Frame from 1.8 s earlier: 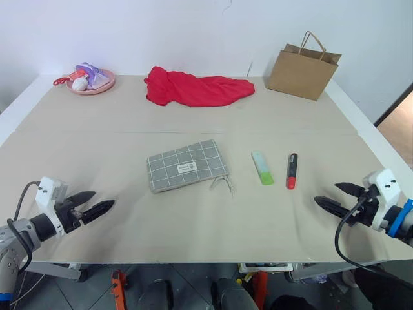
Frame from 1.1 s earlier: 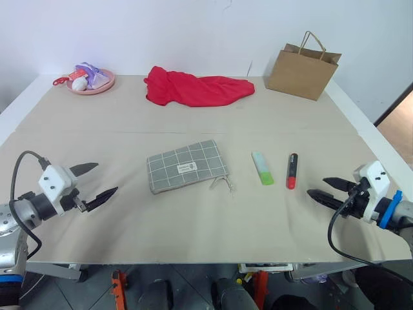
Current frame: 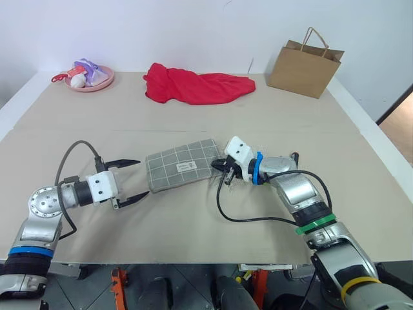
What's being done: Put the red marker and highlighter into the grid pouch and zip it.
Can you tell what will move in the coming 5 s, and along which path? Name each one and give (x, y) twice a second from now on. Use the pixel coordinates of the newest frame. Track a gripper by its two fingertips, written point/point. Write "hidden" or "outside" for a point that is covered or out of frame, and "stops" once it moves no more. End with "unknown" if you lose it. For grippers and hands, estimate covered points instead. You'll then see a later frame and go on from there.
grey grid pouch: (187, 166) (185, 165) (185, 165) (185, 165) (185, 165) (185, 160) (182, 152) (183, 147) (189, 146) (193, 146) (195, 146)
left gripper: (141, 161)/(150, 191) (146, 164)/(152, 193) (159, 161)/(163, 189) (171, 163)/(174, 187) (177, 172)/(177, 184) (179, 173)/(179, 177) (177, 165)/(180, 168) (177, 158)/(181, 161) (181, 154)/(185, 157) (184, 152)/(188, 155) (185, 152)/(189, 155)
right gripper: (214, 161)/(210, 164) (215, 162)/(212, 165) (215, 162)/(212, 165) (215, 162)/(213, 165) (216, 162)/(213, 166) (223, 143)/(214, 155) (236, 143)/(219, 158) (234, 151)/(216, 165) (229, 149)/(212, 164) (230, 146)/(214, 160) (229, 140)/(217, 154)

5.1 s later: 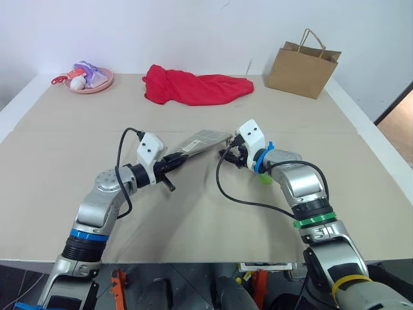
grey grid pouch: (194, 146) (195, 147) (197, 147) (200, 147) (204, 150) (202, 152) (202, 152) (202, 153) (203, 154) (205, 154) (204, 157)
red and black marker: hidden hidden (292, 171) (292, 171) (292, 171) (292, 171) (283, 164) (265, 152) (256, 145) (247, 149) (229, 154)
left gripper: (185, 152)/(188, 156) (185, 152)/(188, 156) (186, 151)/(190, 155) (189, 152)/(193, 155) (190, 152)/(194, 155) (187, 153)/(192, 156) (187, 154)/(191, 157) (188, 155)/(192, 158) (188, 156)/(193, 160) stops
right gripper: (228, 141)/(219, 152) (219, 147)/(215, 152) (199, 153)/(196, 156) (208, 155)/(197, 177) (284, 153)/(259, 166) (301, 162)/(280, 167) (287, 159)/(278, 165) (270, 148)/(266, 157) (261, 142)/(259, 152) (251, 145)/(250, 154) (223, 152)/(221, 158)

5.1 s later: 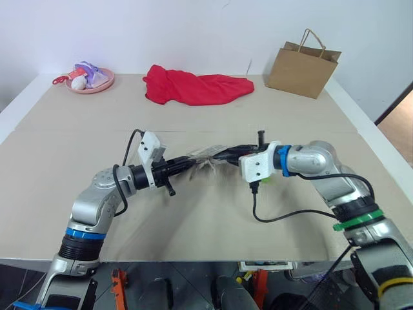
grey grid pouch: (204, 158) (192, 148) (195, 152) (199, 154) (199, 153) (205, 164) (213, 159) (214, 160) (213, 159) (213, 165) (212, 168)
red and black marker: (225, 156) (206, 157) (214, 155) (223, 152) (220, 154) (225, 161) (228, 146) (230, 149) (229, 147) (230, 159) (229, 164)
green highlighter: (263, 168) (263, 168) (263, 168) (263, 168) (263, 168) hidden (263, 168) (263, 168) (263, 168) (281, 144) (296, 158)
left gripper: (192, 157)/(196, 161) (194, 160)/(199, 163) (196, 161)/(201, 165) (198, 162)/(203, 166) (199, 163)/(204, 167) (203, 164)/(207, 169) (202, 157)/(207, 160) (199, 158)/(205, 161) (198, 157)/(203, 160) (201, 165)/(205, 169) (201, 168)/(205, 172)
right gripper: (217, 153)/(215, 158) (199, 152)/(198, 160) (207, 150)/(206, 158) (217, 147)/(215, 154) (213, 149)/(211, 157) (216, 153)/(214, 163) (241, 115)/(239, 149) (277, 138)/(261, 160) (266, 165)/(248, 172) (285, 141)/(273, 152) (296, 152)/(291, 167)

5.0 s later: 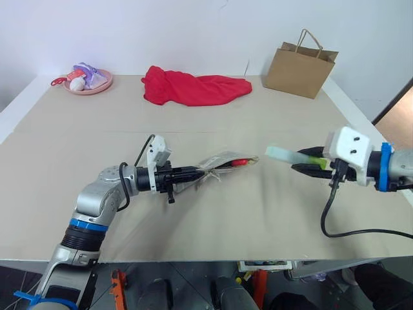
grey grid pouch: (212, 168) (216, 170) (216, 171) (211, 170) (206, 168) (206, 167) (207, 167) (208, 167) (212, 167) (219, 168) (221, 168)
red and black marker: (229, 164) (234, 166) (232, 168) (225, 166) (218, 164) (219, 161) (221, 160) (224, 160) hidden hidden hidden
green highlighter: (296, 158) (275, 171) (267, 170) (245, 170) (223, 171) (218, 169) (217, 167) (217, 166) hidden hidden hidden
left gripper: (201, 168)/(205, 172) (204, 169)/(208, 173) (206, 173)/(210, 179) (206, 174)/(210, 180) (205, 175)/(210, 181) (206, 174)/(210, 180) (205, 172)/(210, 177) (204, 170)/(209, 174) stops
right gripper: (296, 152)/(291, 167) (274, 165)/(272, 179) (267, 163)/(265, 178) (247, 156)/(245, 177) (226, 150)/(224, 176) (223, 148)/(220, 176) (221, 157)/(214, 182) (219, 166)/(208, 187) (235, 166)/(228, 177) (263, 161)/(260, 166) (278, 164)/(272, 174)

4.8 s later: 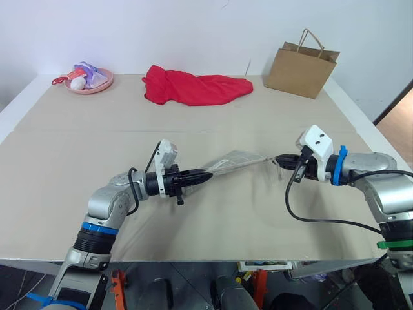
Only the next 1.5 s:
grey grid pouch: (222, 168) (220, 169) (238, 193) (232, 194)
left gripper: (208, 170)/(213, 174) (207, 170)/(212, 174) (225, 189)/(223, 200) (173, 141)/(188, 153)
right gripper: (274, 157)/(274, 160) (283, 175)/(270, 194) (321, 190)/(305, 209) (324, 180)/(306, 198)

